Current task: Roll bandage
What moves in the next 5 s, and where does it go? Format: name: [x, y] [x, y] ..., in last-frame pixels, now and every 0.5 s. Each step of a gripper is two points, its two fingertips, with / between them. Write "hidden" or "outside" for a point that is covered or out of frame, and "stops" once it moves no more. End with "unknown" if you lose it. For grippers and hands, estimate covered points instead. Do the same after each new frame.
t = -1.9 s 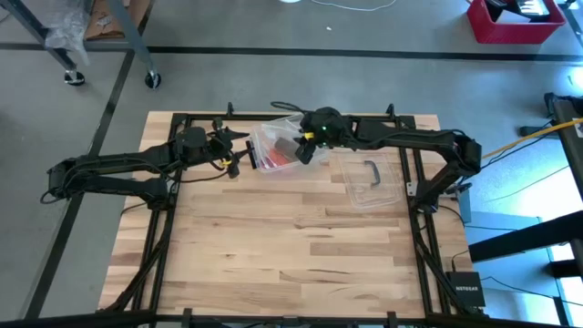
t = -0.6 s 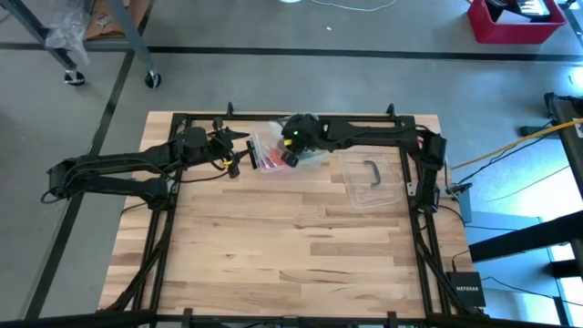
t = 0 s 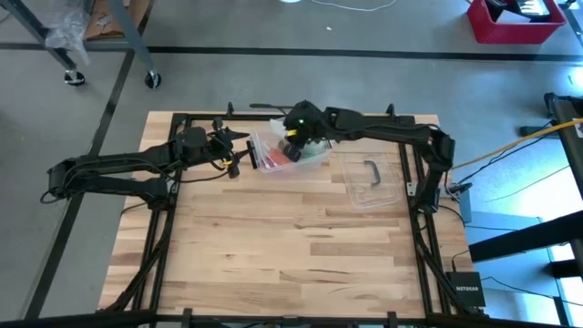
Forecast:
clear lid with black handle: [370, 179] [370, 179] [370, 179] [370, 179] [370, 179] [368, 178] [360, 177] [346, 176] [326, 176] [301, 149] [284, 147]
robot's left gripper: [250, 135]/[254, 148] [252, 139]/[255, 152] [253, 143]/[256, 156] [253, 143]/[256, 156] [253, 143]/[256, 156] [253, 143]/[256, 156] [253, 144]/[256, 157] [253, 144]/[256, 157] [256, 149]/[257, 162] [262, 152]/[263, 167] [271, 153]/[272, 167]
robot's right gripper: [286, 138]/[288, 133] [328, 158]/[330, 153] [344, 185]/[347, 181] [344, 193]/[348, 189] [347, 191]/[351, 188] [349, 192]/[352, 189] [352, 193]/[352, 193] [360, 203]/[360, 202] [351, 210]/[351, 210] [332, 189]/[332, 188] [299, 177]/[299, 177]

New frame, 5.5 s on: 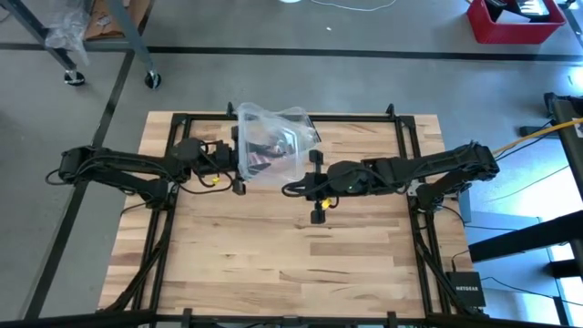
clear plastic box: [281, 139] [281, 139] [281, 139] [281, 139] [281, 139] [272, 142] stops
clear lid with black handle: [268, 145] [263, 148] [262, 149] [258, 141] [251, 124] [249, 124] [251, 126] [256, 134] [262, 140] [266, 141] [269, 142]
bandage in plastic bag: [288, 137] [288, 137] [288, 137] [288, 137] [288, 137] [280, 140] [274, 144] stops
robot's left gripper: [270, 149]/[271, 164] [269, 150]/[270, 159] [270, 155]/[270, 157] [262, 141]/[263, 143] [245, 128]/[245, 130] [238, 128]/[239, 130] [236, 130]/[237, 132] [250, 133]/[251, 135] [267, 139]/[267, 141] [267, 143]/[267, 145] [271, 143]/[271, 144]
robot's right gripper: [287, 188]/[287, 188] [282, 191]/[282, 191] [283, 188]/[284, 183] [319, 159]/[322, 148] [328, 132]/[333, 125] [318, 140]/[321, 133] [305, 156]/[306, 147] stops

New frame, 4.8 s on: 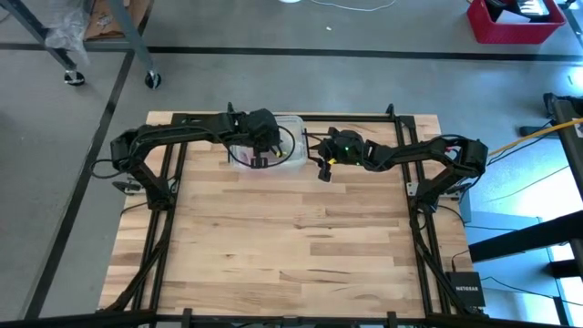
clear lid with black handle: [268, 142] [270, 142] [271, 144] [272, 141] [270, 141] [266, 141] [262, 137] [262, 136] [262, 135] stops
robot's left gripper: [270, 143]/[270, 144] [272, 138]/[272, 146] [283, 124]/[285, 135] [283, 122]/[286, 132] [287, 118]/[290, 128] [297, 125]/[299, 136] [291, 114]/[294, 125] [263, 128]/[265, 139] [261, 127]/[263, 137] [261, 129]/[262, 131] [258, 129]/[258, 131]
robot's right gripper: [307, 157]/[309, 149] [309, 155]/[311, 147] [311, 155]/[313, 147] [310, 156]/[313, 148] [316, 149]/[319, 141] [310, 155]/[313, 147] [310, 159]/[311, 151] stops

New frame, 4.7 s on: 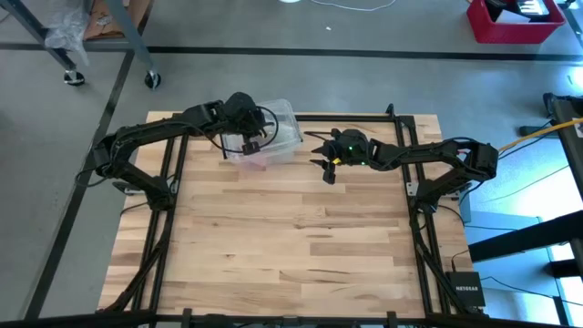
clear plastic box: [262, 138] [263, 138] [263, 138] [264, 140] [265, 141] [265, 142] [265, 142] [266, 140] [272, 147] [276, 158] [276, 163]
clear lid with black handle: [261, 130] [261, 131] [262, 133] [263, 134] [264, 137] [264, 138] [264, 138] [265, 134] [271, 141] [275, 155] [276, 160]
bandage in plastic bag: [271, 138] [272, 138] [272, 138] [273, 140] [274, 141] [274, 142] [274, 142] [275, 141] [281, 147] [284, 159] [284, 163]
robot's left gripper: [261, 126]/[261, 127] [261, 131]/[262, 133] [261, 130]/[262, 132] [262, 129]/[262, 133] [262, 127]/[264, 137] [266, 127]/[268, 139] [254, 105]/[258, 117] [249, 105]/[255, 115] [258, 116]/[262, 126] [269, 128]/[271, 139] [259, 131]/[262, 142]
robot's right gripper: [310, 160]/[312, 152] [310, 160]/[312, 152] [311, 161]/[313, 153] [313, 159]/[315, 151] [313, 160]/[316, 150] [312, 161]/[316, 149] [313, 160]/[317, 148] [312, 160]/[316, 148] [312, 159]/[315, 146] [300, 145]/[304, 131] [299, 154]/[303, 142]

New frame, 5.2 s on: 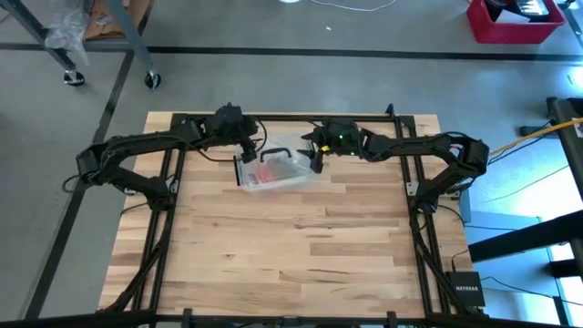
clear plastic box: [276, 163] [276, 162] [276, 162] [277, 162] [277, 162] [278, 162] [271, 160] [260, 157] [254, 155] stops
clear lid with black handle: [276, 160] [276, 159] [276, 159] [277, 159] [277, 159] [278, 159] [270, 156] [260, 153] [253, 151] stops
bandage in plastic bag: [284, 163] [284, 163] [284, 163] [285, 163] [285, 163] [287, 163] [279, 161] [269, 158] [263, 157] stops
robot's left gripper: [258, 128]/[261, 140] [258, 134]/[262, 144] [255, 121]/[260, 131] [251, 126]/[256, 135] [259, 125]/[263, 136] [260, 128]/[264, 139] [269, 136]/[272, 147] [254, 140]/[255, 151] [262, 133]/[264, 146] [285, 143]/[287, 153] [283, 151]/[284, 161]
robot's right gripper: [299, 154]/[303, 142] [299, 155]/[302, 143] [299, 155]/[302, 143] [299, 155]/[302, 143] [296, 143]/[301, 131] [305, 148]/[310, 135] [304, 152]/[310, 141] [313, 168]/[315, 154] [302, 162]/[305, 148] [300, 160]/[303, 147] [297, 167]/[299, 154]

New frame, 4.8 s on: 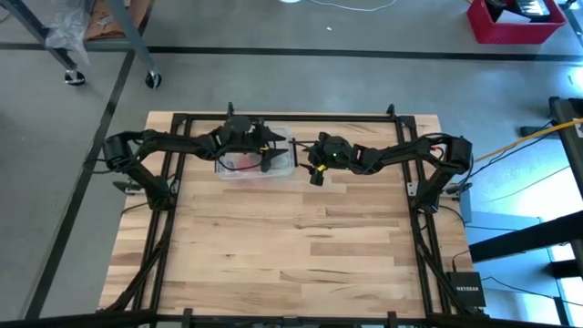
clear plastic box: [256, 154] [251, 163] [251, 164] [250, 164] [250, 164] [250, 165] [250, 165] [251, 166] [251, 168] [250, 169] [261, 168]
clear lid with black handle: [255, 150] [251, 160] [250, 161] [249, 161] [249, 162] [249, 162] [249, 162] [250, 163] [251, 164] [251, 165] [261, 164]
bandage in plastic bag: [265, 156] [260, 167] [259, 167] [258, 168] [258, 168] [258, 168] [258, 168] [259, 169] [261, 170] [259, 171] [270, 171]
robot's left gripper: [285, 145]/[286, 155] [283, 165]/[281, 175] [282, 163]/[280, 173] [282, 163]/[280, 173] [282, 163]/[280, 173] [283, 165]/[282, 176] [284, 165]/[282, 175] [285, 165]/[283, 176] [283, 154]/[283, 166] [224, 146]/[228, 157] [212, 158]/[217, 168]
robot's right gripper: [300, 164]/[302, 151] [294, 174]/[294, 161] [293, 177]/[293, 164] [288, 178]/[289, 165] [289, 176]/[290, 163] [286, 173]/[288, 160] [288, 172]/[291, 160] [281, 168]/[284, 155] [288, 164]/[291, 150] [274, 175]/[276, 161] [294, 173]/[295, 160]

